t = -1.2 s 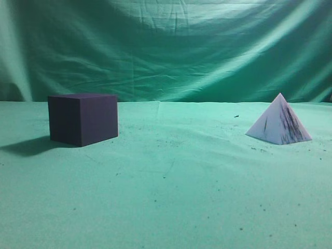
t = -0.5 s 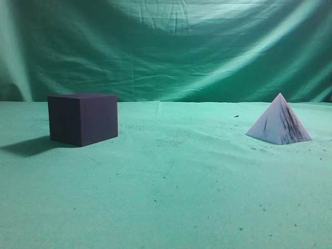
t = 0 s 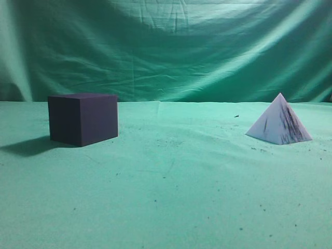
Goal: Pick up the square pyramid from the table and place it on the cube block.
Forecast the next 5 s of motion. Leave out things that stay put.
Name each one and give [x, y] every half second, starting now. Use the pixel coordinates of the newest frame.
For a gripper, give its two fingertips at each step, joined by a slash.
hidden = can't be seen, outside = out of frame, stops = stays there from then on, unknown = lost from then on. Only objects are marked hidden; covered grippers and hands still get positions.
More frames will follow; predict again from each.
white marbled pyramid: [280, 123] [280, 123] [280, 123] [280, 123] [280, 123] [280, 123] [280, 123] [266, 108] [195, 32] [112, 27] [77, 62]
black robot gripper: outside outside outside outside outside [255, 117]/[295, 117] [261, 135]/[297, 127] [264, 135]/[296, 127] outside [52, 54]/[91, 49] [59, 72]/[95, 66]

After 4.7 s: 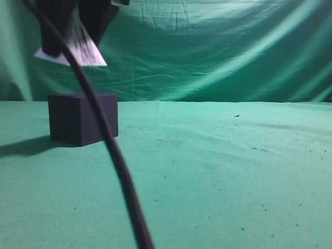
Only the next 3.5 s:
white marbled pyramid: [72, 46] [81, 76] [79, 78] stops
black robot gripper: [52, 54]/[91, 49] [64, 86]/[97, 79] [48, 82]/[106, 76] outside outside outside outside outside

